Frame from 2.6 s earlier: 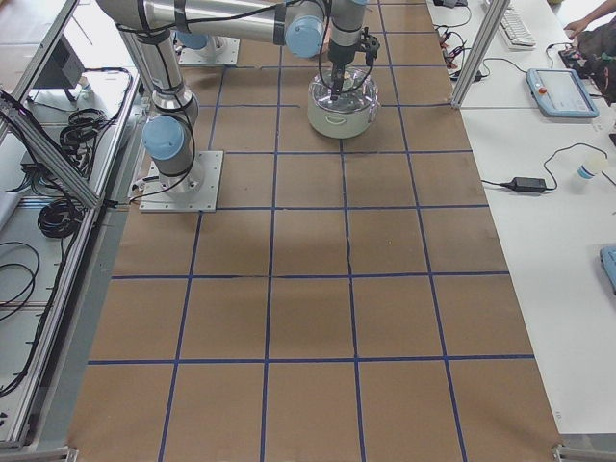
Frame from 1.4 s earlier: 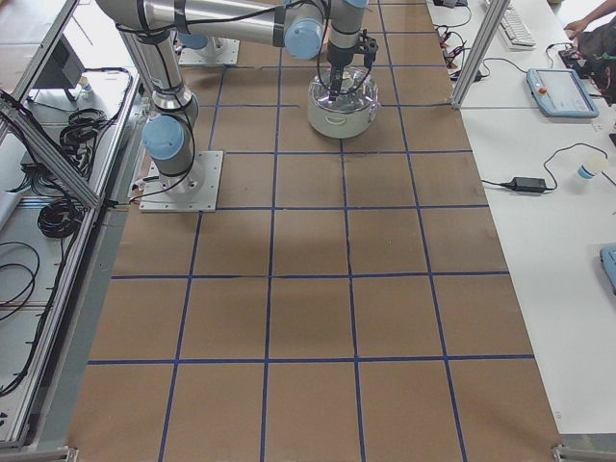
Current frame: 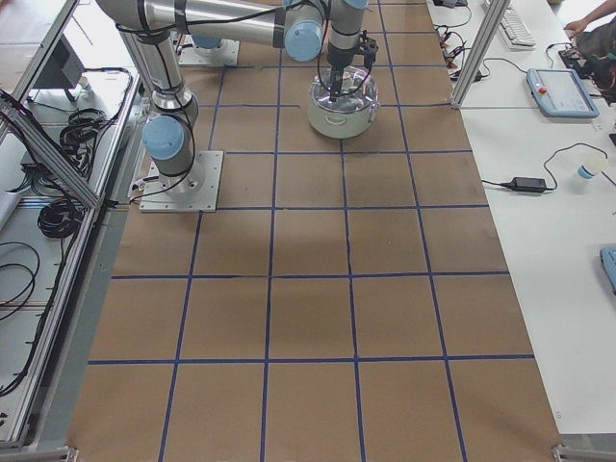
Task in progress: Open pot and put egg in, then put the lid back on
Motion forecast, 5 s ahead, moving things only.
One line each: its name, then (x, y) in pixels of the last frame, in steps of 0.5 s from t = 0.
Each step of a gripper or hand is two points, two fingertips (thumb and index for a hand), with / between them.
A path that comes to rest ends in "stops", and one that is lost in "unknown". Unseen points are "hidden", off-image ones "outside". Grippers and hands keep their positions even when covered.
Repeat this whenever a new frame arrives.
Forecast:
robot's left gripper: (311, 12)/(314, 23) (314, 25)/(317, 35) (314, 32)/(316, 42) (313, 34)/(315, 45) (313, 36)/(315, 46) (312, 36)/(314, 47) (310, 37)/(312, 48) (310, 38)/(312, 49) (313, 37)/(315, 48) stops
robot's right gripper: (334, 80)/(332, 101) (334, 80)/(332, 102) (334, 80)/(332, 101) (334, 80)/(332, 101) (334, 80)/(333, 101) (334, 80)/(333, 101) (334, 80)/(333, 102) (337, 79)/(335, 100) (345, 65)/(343, 85) stops

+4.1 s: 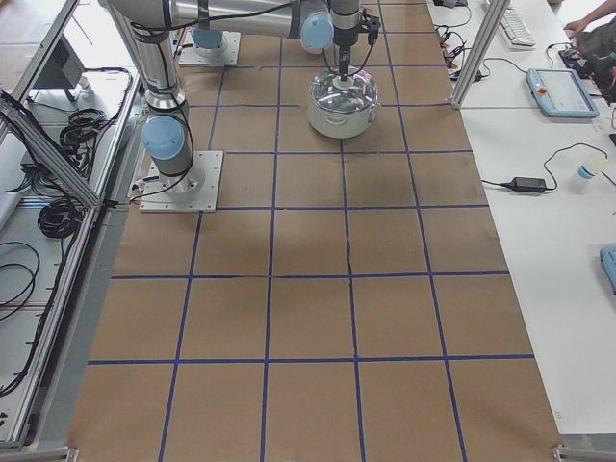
glass pot lid: (344, 90) (344, 90) (344, 90) (344, 89) (344, 89) (345, 89) (345, 91) (345, 93) (344, 104) (343, 114) (342, 120)
robot's left gripper: (314, 38)/(316, 48) (315, 38)/(318, 49) (317, 38)/(319, 49) (317, 39)/(322, 50) (317, 40)/(321, 50) (318, 43)/(320, 49) (318, 42)/(321, 48) (322, 37)/(325, 42) (324, 27)/(327, 32) (340, 19)/(341, 26) (357, 41)/(357, 48)
robot's right gripper: (346, 62)/(344, 82) (346, 60)/(345, 79) (345, 65)/(346, 83) (342, 71)/(343, 87) (343, 76)/(344, 86) (351, 72)/(351, 82) (352, 74)/(351, 84) (345, 76)/(344, 87) (344, 88)/(345, 100) (344, 100)/(345, 112) (344, 104)/(345, 117)

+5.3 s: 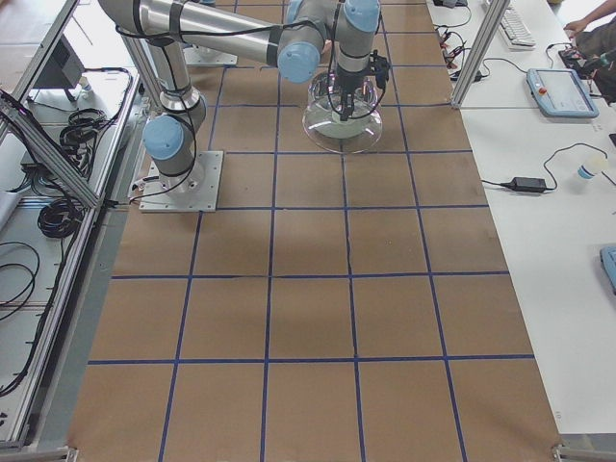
glass pot lid: (342, 123) (341, 128) (341, 132) (341, 129) (342, 116) (342, 103) (342, 96) (342, 92) (341, 89) stops
human hand: (570, 37)/(564, 29) (570, 37)/(564, 29) (570, 37)/(564, 29) (570, 37)/(564, 29) (570, 37)/(564, 29) (570, 37)/(564, 29) (573, 32)/(566, 25) (577, 24)/(569, 19) (582, 16)/(572, 14) (584, 12)/(574, 11) outside
robot's left gripper: (353, 58)/(352, 66) (346, 82)/(343, 91) (344, 92)/(340, 101) (342, 89)/(338, 100) (337, 56)/(331, 72) (318, 8)/(315, 22) outside/(327, 9) outside/(331, 2) stops
robot's right gripper: (343, 108)/(344, 120) (343, 117)/(344, 130) (342, 120)/(343, 133) (342, 119)/(343, 132) (343, 117)/(343, 129) (343, 96)/(343, 108) (342, 72)/(342, 83) stops

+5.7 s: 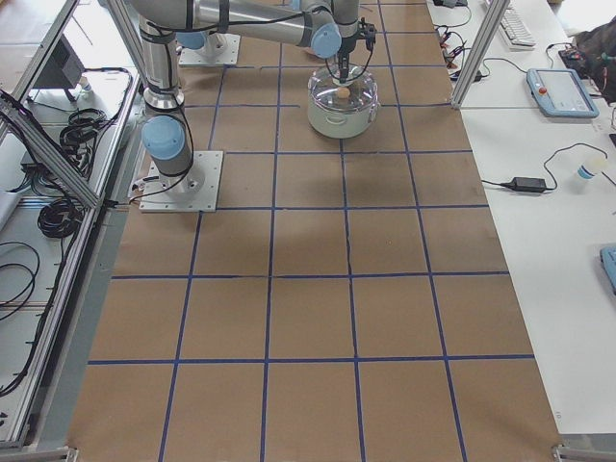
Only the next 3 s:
robot's right gripper: (342, 73)/(343, 83) (343, 72)/(344, 83) (346, 70)/(347, 84) (353, 70)/(353, 90) (344, 73)/(342, 92) (337, 73)/(336, 92) (336, 74)/(334, 93)

